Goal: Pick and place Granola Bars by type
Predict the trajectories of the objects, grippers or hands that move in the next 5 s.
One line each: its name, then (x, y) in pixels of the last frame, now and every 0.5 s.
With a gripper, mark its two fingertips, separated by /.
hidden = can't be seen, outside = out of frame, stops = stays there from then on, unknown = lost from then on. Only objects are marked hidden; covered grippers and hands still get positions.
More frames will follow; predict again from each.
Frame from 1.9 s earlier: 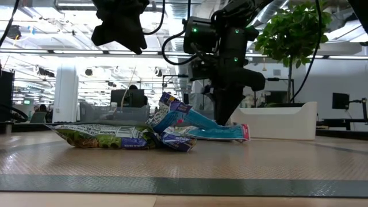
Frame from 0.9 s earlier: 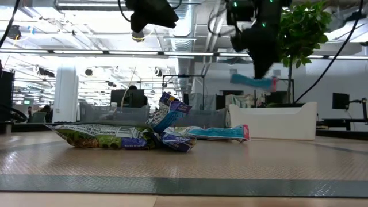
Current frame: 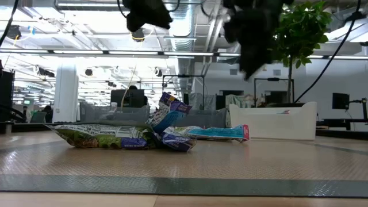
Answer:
light blue granola bar with red end: (218, 133) (218, 133) (217, 133) (216, 133) (228, 106) (244, 72) (269, 88) hidden hidden hidden hidden
robot's left gripper: (170, 27)/(171, 22) (154, 39)/(155, 34) (152, 37)/(153, 32) (152, 37)/(153, 32) (152, 37)/(154, 32) (178, 16)/(179, 11) (185, 9)/(187, 4) (180, 18)/(182, 13) (147, 54)/(152, 51) (139, 58)/(144, 55) (139, 59)/(143, 56)
robot's right gripper: (240, 73)/(245, 80) (241, 111)/(241, 114) (228, 128)/(230, 129) (226, 139)/(227, 139) (224, 123)/(224, 123) (245, 75)/(245, 75) (272, 88)/(273, 88) (230, 80)/(235, 86) (208, 89)/(209, 93) (193, 118)/(193, 119) (188, 134)/(188, 134)

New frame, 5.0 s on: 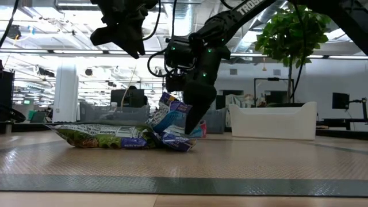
light blue and white granola bar with red ends: (186, 130) (195, 103) (205, 75) (246, 72) hidden hidden hidden hidden hidden hidden hidden
robot's left gripper: (139, 59)/(143, 56) (138, 57)/(142, 54) (142, 31)/(144, 27) (178, 9)/(179, 4) outside (179, 6)/(180, 0) (159, 24)/(160, 18) (125, 27)/(124, 20) (90, 21)/(85, 14) (79, 19)/(73, 10) (80, 19)/(74, 11)
robot's right gripper: (188, 134)/(188, 134) (193, 135)/(193, 135) (202, 83)/(202, 84) (254, 67)/(255, 67) (268, 86)/(271, 87) (243, 81)/(250, 84) (232, 38)/(234, 48) (227, 18)/(228, 35) (181, 52)/(190, 70) (159, 92)/(171, 103) (164, 90)/(175, 102)

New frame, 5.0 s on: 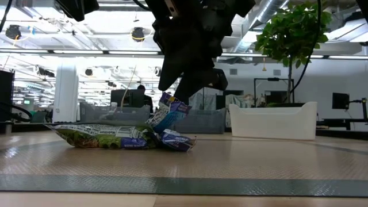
green and purple granola bar: (105, 136) (105, 136) (105, 136) (105, 136) (105, 136) (105, 136) (104, 136) (104, 136) (131, 114) (157, 93) (184, 71)
blue and purple granola bar: (166, 116) (166, 116) (166, 116) (166, 116) (166, 116) (166, 116) (166, 116) (166, 116) (168, 120) (170, 124) (173, 128)
purple and white granola bar: (174, 140) (174, 140) (174, 140) (174, 140) (174, 140) (174, 140) (174, 140) (174, 140) (183, 140) (193, 140) (202, 140)
robot's left gripper: (80, 19)/(74, 11) (67, 3)/outside outside outside (115, 58)/(111, 53) (118, 106)/(116, 101) (99, 136)/(87, 135) (90, 143)/(87, 143) (146, 69)/(146, 67) (170, 63)/(172, 61) (187, 74)/(188, 73)
robot's right gripper: (164, 90)/(175, 102) (164, 91)/(174, 102) (159, 88)/(169, 100) outside/(176, 2) outside outside outside outside outside outside/(261, 3) (249, 14)/(253, 18)

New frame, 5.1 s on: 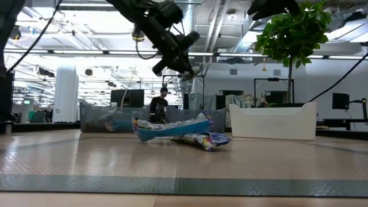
blue and purple granola bar: (173, 128) (173, 128) (173, 128) (173, 128) (173, 129) (175, 123) (178, 110) (182, 96) (188, 82) (189, 77) hidden
robot's left gripper: (192, 76)/(193, 75) (188, 85)/(193, 83) (168, 70)/(169, 66) (167, 83)/(167, 79) (157, 121)/(156, 119) (158, 133)/(158, 133) (156, 131)/(156, 131) (167, 103)/(167, 103) (188, 78)/(188, 78) (184, 78)/(187, 77) (195, 71)/(198, 66)
robot's right gripper: (248, 15)/(253, 19) (247, 15)/(251, 19) (247, 13)/(250, 18) outside outside outside outside outside outside outside/(244, 4) outside

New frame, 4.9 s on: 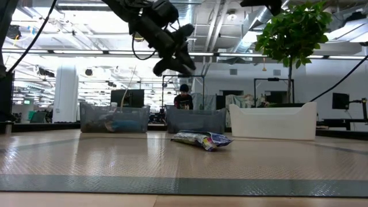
purple and white granola bar: (202, 140) (202, 140) (202, 140) (202, 140) (203, 140) (207, 137) (218, 119) (221, 84) (190, 91) hidden hidden
robot's left gripper: (192, 74)/(196, 70) (181, 67)/(182, 62) (186, 62)/(184, 59) (200, 96)/(194, 96) (196, 133)/(181, 137) (201, 143)/(186, 148) (210, 128)/(208, 128) (218, 88)/(219, 88) (190, 94)/(191, 94) (187, 94)/(192, 94) (211, 76)/(216, 73)
robot's right gripper: outside/(241, 5) outside outside/(278, 12) outside/(277, 1) outside outside outside (260, 13)/(260, 20) (258, 16)/(260, 21) (255, 24)/(259, 29) outside/(271, 8)

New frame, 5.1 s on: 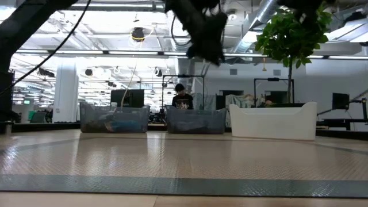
robot's left gripper: (219, 66)/(224, 62) (234, 31)/(239, 23) (232, 13)/(236, 3) (233, 2)/outside outside outside (213, 44)/(213, 29) (108, 72)/(96, 59) (62, 53)/(42, 40) (67, 82)/(54, 72) (75, 86)/(66, 76)
robot's right gripper: outside/(276, 3) outside outside/(303, 9) (305, 20)/(295, 31) (307, 57)/(298, 66) (310, 61)/(300, 69) stops

